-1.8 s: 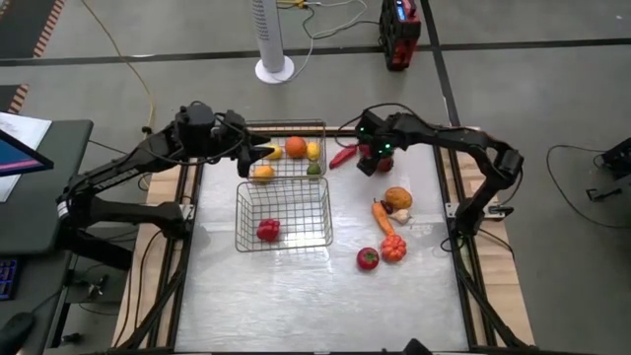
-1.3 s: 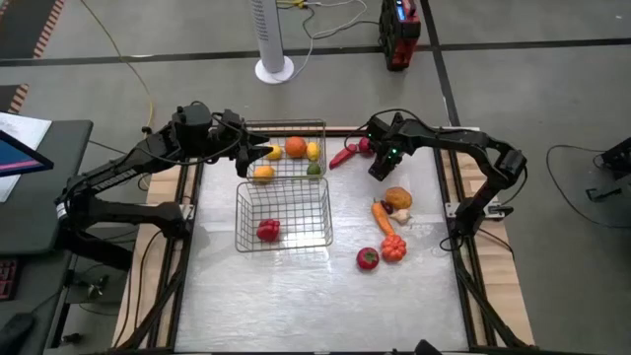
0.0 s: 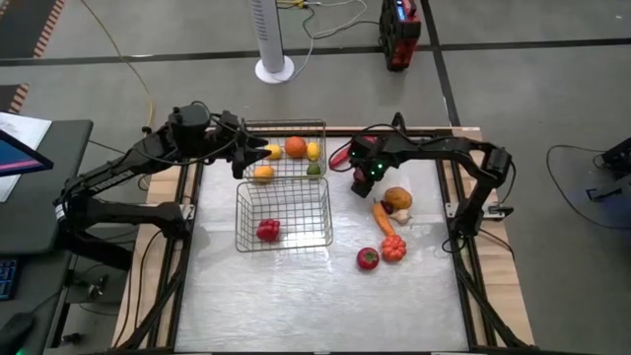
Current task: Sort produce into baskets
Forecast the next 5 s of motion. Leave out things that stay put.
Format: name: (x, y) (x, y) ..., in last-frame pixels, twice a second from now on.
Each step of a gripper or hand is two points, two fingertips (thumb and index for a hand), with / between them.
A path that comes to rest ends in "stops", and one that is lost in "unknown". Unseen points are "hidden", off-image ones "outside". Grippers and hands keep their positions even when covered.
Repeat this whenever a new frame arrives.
dark red apple: (361, 175) (332, 162) (308, 152) (300, 156) (280, 167) (273, 162) stops
red pomegranate: (368, 146) hidden hidden hidden hidden (368, 146) (366, 146) (364, 147) (360, 145) (337, 146) (316, 159)
robot's left gripper: (268, 144)/(270, 152) (267, 143)/(271, 151) (265, 132)/(270, 139) (267, 134)/(271, 141) (266, 134)/(270, 141) (262, 137)/(265, 144) (258, 139)/(261, 147) (257, 139)/(261, 147) (256, 139)/(260, 147) (255, 133)/(259, 140) (257, 127)/(261, 133)
robot's right gripper: (359, 189)/(371, 175) (342, 178)/(353, 163) (298, 160)/(308, 146) (298, 162)/(309, 149) (300, 156)/(314, 142) (336, 140)/(350, 126) (357, 140)/(372, 126) (363, 161)/(377, 147) (358, 159)/(369, 146) (333, 155)/(341, 142) (313, 175)/(312, 164)

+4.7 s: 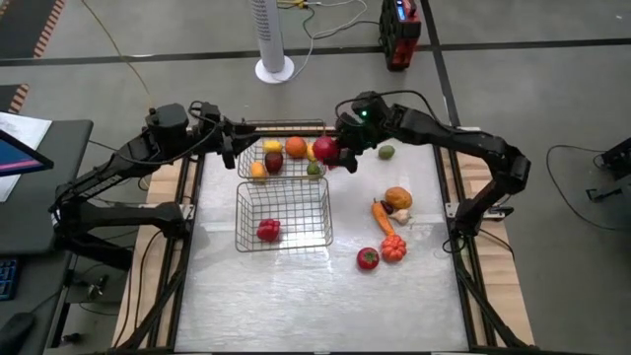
red pomegranate: (325, 149) (310, 166) (311, 150) (312, 152) (289, 170) stops
long red chili pepper: (341, 156) hidden hidden (341, 156) (341, 156) (341, 156) (341, 156) (349, 155) (353, 160) (360, 172) (345, 182)
robot's right gripper: (323, 164)/(327, 150) (310, 179)/(308, 169) (304, 154)/(314, 145) (309, 153)/(322, 140) (337, 150)/(350, 136) (341, 154)/(347, 134) (337, 160)/(344, 144) (340, 164)/(345, 147) (347, 170)/(353, 158) (357, 178)/(361, 172) (352, 176)/(356, 169)

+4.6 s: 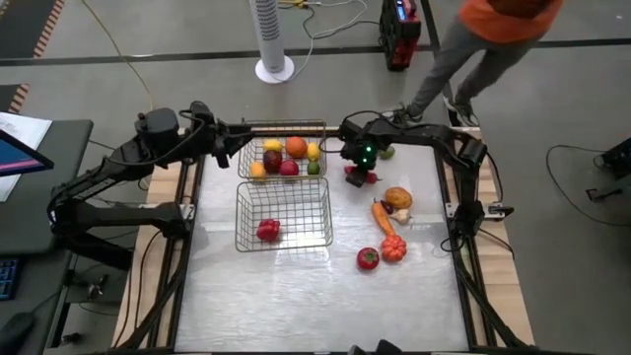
long red chili pepper: (362, 175) (341, 184) (320, 194) (299, 204) (304, 202) (306, 200) (306, 207) (298, 228) (287, 235) stops
robot's left gripper: (250, 128)/(253, 133) (269, 137)/(273, 143) (296, 155)/(299, 163) (304, 150)/(303, 161) (298, 171)/(297, 181) (280, 164)/(282, 169) (286, 157)/(291, 162) (292, 150)/(296, 155) (291, 155)/(294, 162) (289, 148)/(293, 155) (287, 152)/(290, 157)
robot's right gripper: (357, 180)/(361, 174) (350, 177)/(354, 170) (326, 199)/(329, 190) (294, 212)/(296, 203) (301, 205)/(304, 196) (300, 207)/(302, 198) (302, 206)/(304, 197) (314, 200)/(319, 185) (365, 203)/(377, 192) (380, 227)/(394, 216) (375, 227)/(386, 216)

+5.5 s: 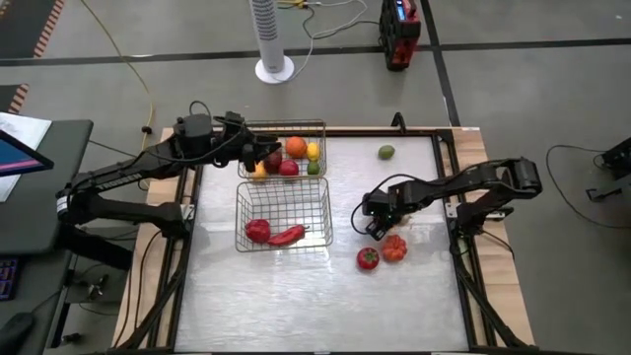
orange carrot: hidden (359, 204) (338, 206) (317, 208) (299, 209) stops
orange-brown potato: hidden hidden hidden hidden (398, 198) (398, 198) (397, 197) (377, 192) (351, 197) (324, 205) (298, 212)
robot's left gripper: (277, 139)/(280, 143) (276, 137)/(280, 142) (272, 129)/(277, 135) (274, 140)/(278, 146) (271, 149)/(273, 155) (271, 149)/(275, 154) (271, 149)/(274, 154) (270, 135)/(272, 143) (271, 119)/(274, 124) (270, 128)/(275, 134) (267, 127)/(271, 134)
robot's right gripper: (380, 223)/(385, 217) (362, 216)/(366, 210) (321, 203)/(324, 196) (306, 212)/(312, 198) (359, 194)/(369, 179) (387, 202)/(401, 185) (396, 206)/(409, 191) (372, 199)/(384, 188) (334, 192)/(343, 181) (312, 206)/(319, 193) (296, 219)/(300, 200)

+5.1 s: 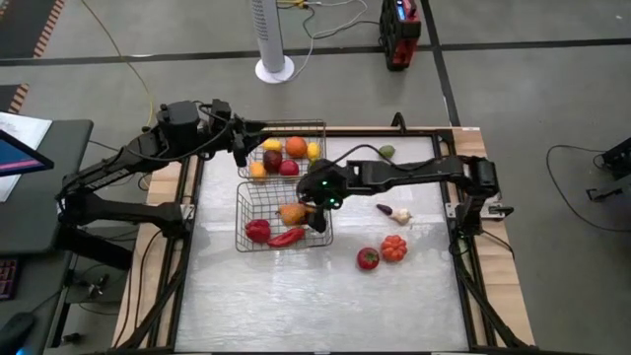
orange-brown potato: (293, 214) (305, 227) (313, 235) stops
small purple eggplant: (385, 209) (385, 209) (385, 209) (385, 209) (385, 209) (385, 209) hidden hidden hidden hidden (349, 190)
robot's left gripper: (266, 126)/(270, 133) (265, 129)/(270, 138) (271, 171)/(274, 180) (277, 200)/(280, 210) (295, 220)/(297, 231) (309, 219)/(310, 229) (304, 202)/(304, 213) (284, 180)/(287, 190) (267, 167)/(271, 177) (262, 165)/(266, 175) (260, 161)/(264, 170)
robot's right gripper: (296, 224)/(300, 203) (305, 202)/(312, 182) (318, 205)/(327, 185) (323, 195)/(332, 179) (326, 203)/(334, 187) (361, 196)/(374, 182) (383, 210)/(398, 199) (383, 217)/(394, 205) (379, 218)/(389, 207) (382, 218)/(384, 215) (357, 200)/(359, 197)

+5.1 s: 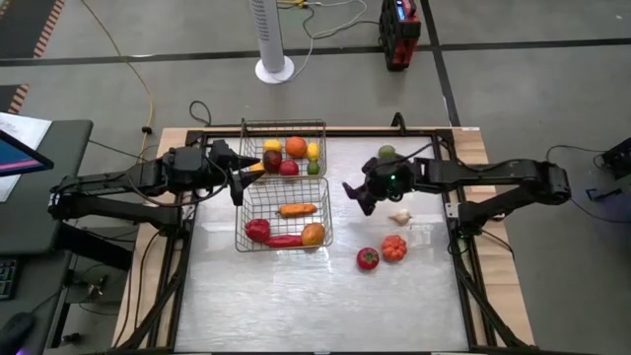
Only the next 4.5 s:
small purple eggplant: (349, 190) (314, 209) (293, 222) (276, 221) stops
green avocado: (385, 152) (385, 152) hidden hidden hidden (385, 152) (380, 150) (364, 150) (332, 154) (307, 158)
hand on the right: outside outside outside (540, 159)/(545, 166) (504, 130)/(509, 137) (483, 120)/(487, 128) (525, 82)/(528, 89) (548, 73)/(551, 79) (522, 119)/(526, 127) (501, 156)/(506, 166)
robot's right gripper: (349, 196)/(352, 194) (310, 208)/(312, 203) (330, 193)/(339, 181) (358, 164)/(369, 154) (377, 153)/(392, 139) (380, 164)/(394, 151) (372, 160)/(382, 147) (368, 159)/(378, 149) (341, 172)/(348, 160) (299, 165)/(308, 154)

